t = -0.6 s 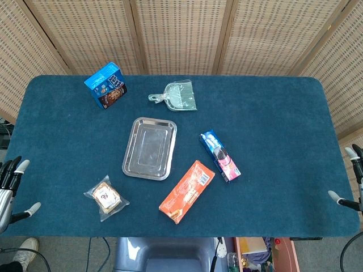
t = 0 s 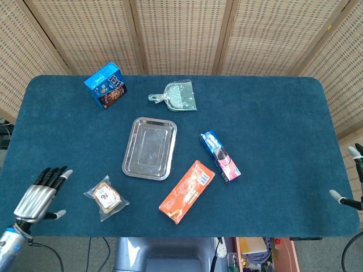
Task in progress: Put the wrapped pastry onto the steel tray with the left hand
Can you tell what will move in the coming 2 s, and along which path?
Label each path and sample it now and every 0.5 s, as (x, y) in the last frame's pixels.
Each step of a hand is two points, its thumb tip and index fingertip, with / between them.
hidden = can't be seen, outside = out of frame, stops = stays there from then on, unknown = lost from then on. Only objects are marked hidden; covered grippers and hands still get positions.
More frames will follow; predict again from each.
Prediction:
wrapped pastry: (106, 198) (108, 198) (112, 182) (127, 153) (145, 148)
left robot hand: (64, 212)/(71, 171) (94, 207)/(105, 178) (105, 190)/(112, 167) (121, 162)/(126, 139) (137, 157)/(144, 123)
right robot hand: (331, 191)/(349, 147) (332, 190)/(351, 146) (332, 189)/(350, 145) (333, 187)/(352, 144) (337, 186)/(358, 142)

